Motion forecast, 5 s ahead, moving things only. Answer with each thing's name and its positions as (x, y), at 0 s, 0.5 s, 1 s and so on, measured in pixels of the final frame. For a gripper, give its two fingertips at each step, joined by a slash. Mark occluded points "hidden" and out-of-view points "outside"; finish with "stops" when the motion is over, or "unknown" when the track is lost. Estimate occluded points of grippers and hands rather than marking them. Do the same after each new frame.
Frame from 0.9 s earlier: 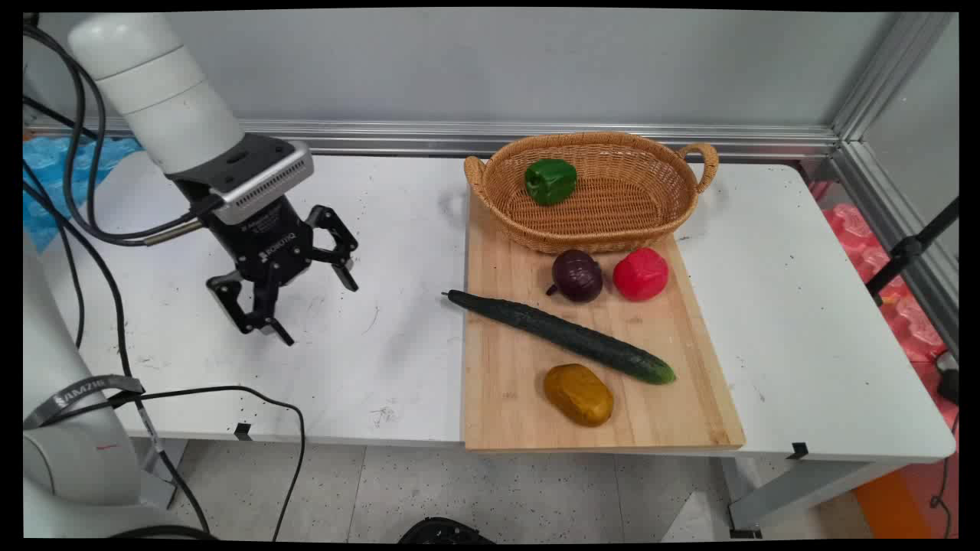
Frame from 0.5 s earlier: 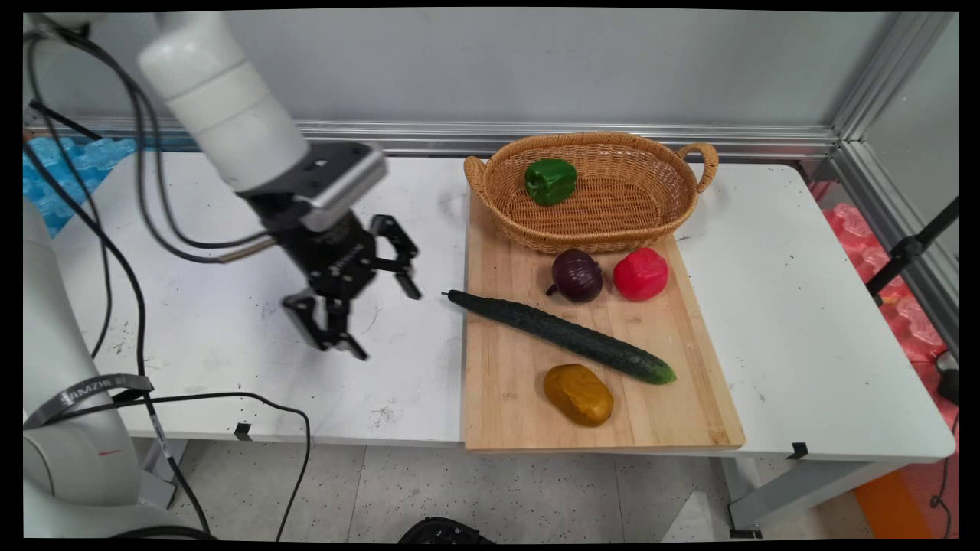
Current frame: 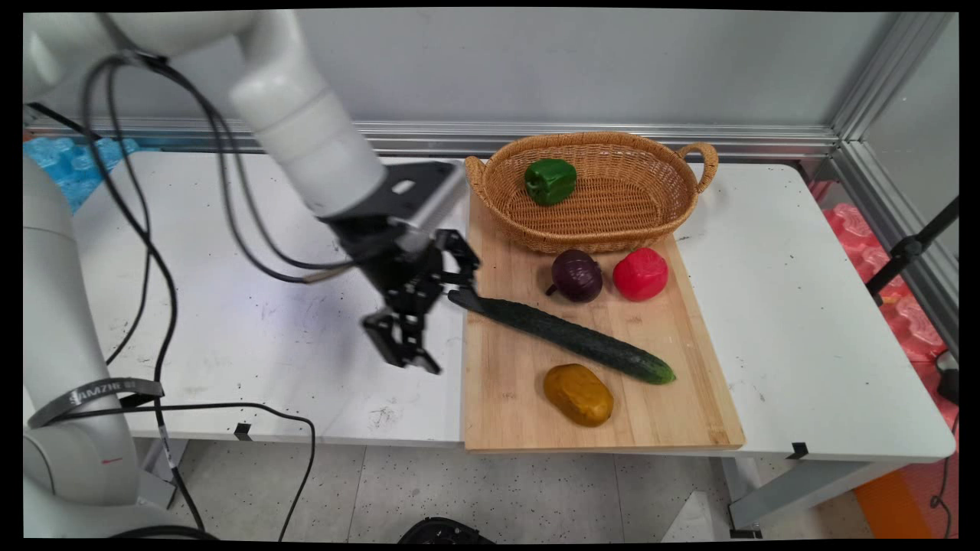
yellow-brown potato: (577, 395) (577, 395) (577, 395) (577, 395) (580, 390) (585, 376) (600, 325) (609, 240) (609, 166) (608, 129) (611, 139)
black two-finger gripper: (438, 370)/(476, 303) (514, 392)/(544, 320) (538, 407)/(567, 337) (558, 421)/(588, 354) (570, 411)/(589, 370) (576, 398)/(594, 356) (592, 350)/(607, 306) (607, 263)/(612, 221) (612, 186)/(611, 149) (616, 143)/(608, 113) (620, 151)/(609, 124)

